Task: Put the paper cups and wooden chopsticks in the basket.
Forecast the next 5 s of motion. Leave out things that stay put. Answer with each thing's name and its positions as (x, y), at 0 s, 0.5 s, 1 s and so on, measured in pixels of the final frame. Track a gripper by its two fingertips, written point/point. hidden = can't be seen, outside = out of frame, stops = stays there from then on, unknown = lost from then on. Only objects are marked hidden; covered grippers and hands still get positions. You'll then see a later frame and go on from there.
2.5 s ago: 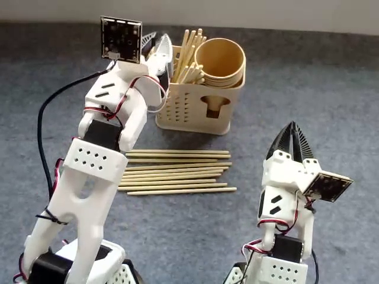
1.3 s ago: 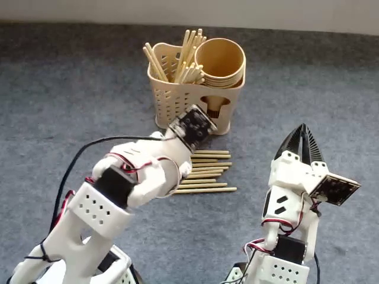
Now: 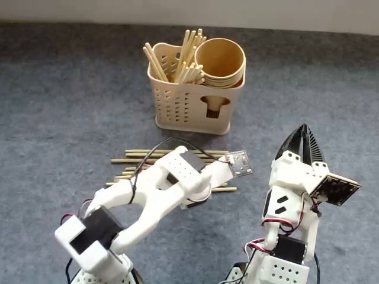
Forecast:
wooden chopstick: (182, 191) (182, 190) (182, 190) (180, 194) (177, 184) (183, 134) (170, 82) (162, 37) (160, 37) hidden (159, 82)
left gripper: (177, 182)/(182, 194) (178, 182)/(183, 193) (182, 186)/(184, 192) (183, 189)/(185, 195) (181, 179)/(184, 183) (186, 126)/(190, 129) (170, 75)/(176, 75) (158, 27)/(165, 27) (157, 27)/(164, 28) (162, 53)/(173, 56) (169, 87)/(181, 91)
right gripper: (304, 124)/(306, 124) (303, 123)/(306, 124) (303, 123)/(306, 124) (303, 123)/(306, 124) (303, 124)/(306, 124) (303, 124)/(306, 124) (303, 124)/(306, 124) (298, 123)/(302, 123) stops

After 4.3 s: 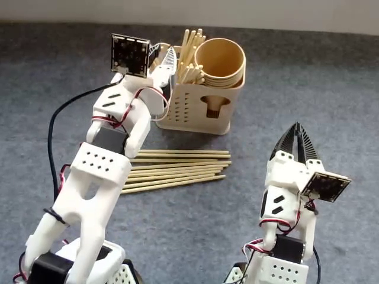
wooden chopstick: (171, 185) (171, 185) (171, 185) (171, 185) (171, 184) (171, 182) (170, 180) (169, 180) (167, 177) (164, 170) (153, 142)
left gripper: (160, 43)/(171, 46) (163, 68)/(176, 72) (176, 116)/(188, 121) (178, 149)/(187, 156) (178, 169)/(186, 178) (177, 171)/(184, 180) (177, 173)/(183, 181) (179, 176)/(181, 180) (177, 171)/(180, 175) (172, 161)/(176, 165) (158, 129)/(163, 132)

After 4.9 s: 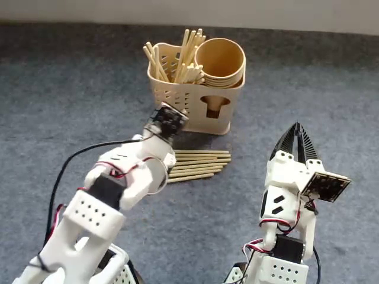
wooden chopstick: (155, 151) (144, 105) (145, 80) (155, 69) (164, 59) (168, 65) (169, 82) (170, 89) stops
left gripper: (162, 138)/(166, 142) (143, 91)/(150, 93) (142, 63)/(150, 64) (151, 48)/(161, 49) (161, 34)/(173, 35) (160, 40)/(173, 42) (151, 60)/(165, 64) (157, 91)/(169, 96) (172, 128)/(182, 135) (181, 154)/(188, 164) (181, 166)/(185, 178)
right gripper: (296, 122)/(299, 122) (291, 122)/(294, 122) (289, 121)/(292, 121) (289, 121)/(292, 121) (289, 121)/(292, 121) (289, 121)/(292, 121) (289, 121)/(292, 121) (289, 121)/(292, 121) (288, 121)/(291, 121) (290, 122)/(293, 122) (296, 122)/(299, 123)

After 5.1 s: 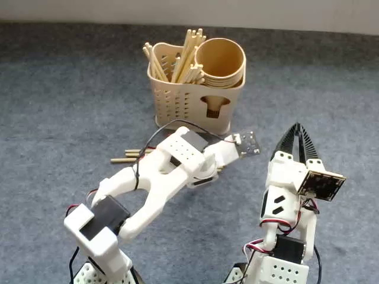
wooden chopstick: (160, 182) (160, 182) (160, 182) (160, 183) (160, 185) (160, 184) (160, 183) (160, 182) (162, 180) (163, 170) (167, 147)
wooden chopstick: (168, 176) (168, 176) (167, 176) (166, 176) (166, 177) (166, 177) (166, 177) (166, 178) (166, 176) (167, 167) (171, 143)
left gripper: (181, 169)/(185, 180) (183, 169)/(187, 180) (183, 170)/(186, 180) (183, 171)/(185, 181) (183, 172)/(185, 182) (183, 172)/(185, 181) (183, 172)/(185, 179) (184, 171)/(185, 177) (184, 168)/(186, 174) (184, 156)/(187, 162) (184, 127)/(189, 132)

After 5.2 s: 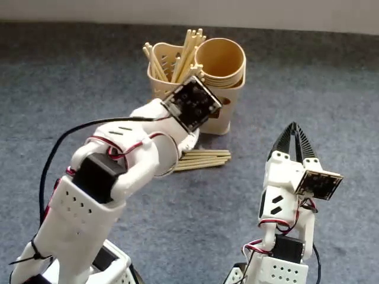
wooden chopstick: (169, 137) (166, 60) (167, 27) (167, 50) (167, 73) (166, 92) stops
wooden chopstick: (172, 134) (169, 57) (170, 24) (169, 48) (169, 72) (168, 91) stops
left gripper: (184, 116)/(189, 121) (172, 37)/(183, 42) (167, 4)/(181, 7) (166, 23)/(179, 27) (164, 42)/(177, 46) (164, 66)/(177, 72) (172, 114)/(184, 122) (179, 159)/(189, 169) (178, 164)/(186, 174) stops

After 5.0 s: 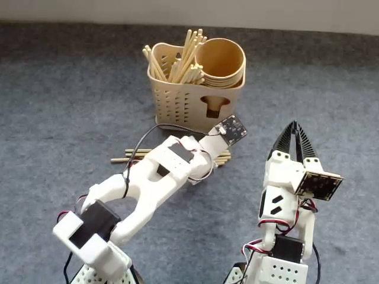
wooden chopstick: (171, 169) (171, 170) (172, 183) (174, 175) (173, 136) (171, 89) (161, 61) (149, 37) (137, 14) (149, 14) hidden
left gripper: (181, 164)/(188, 173) (182, 165)/(187, 172) (185, 173)/(188, 177) (186, 165)/(189, 170) (183, 125)/(187, 128) (180, 76)/(186, 78) (166, 48)/(173, 49) (150, 26)/(157, 27) (134, 4)/(142, 4) (147, 0)/(154, 0) (148, 25)/(165, 26)

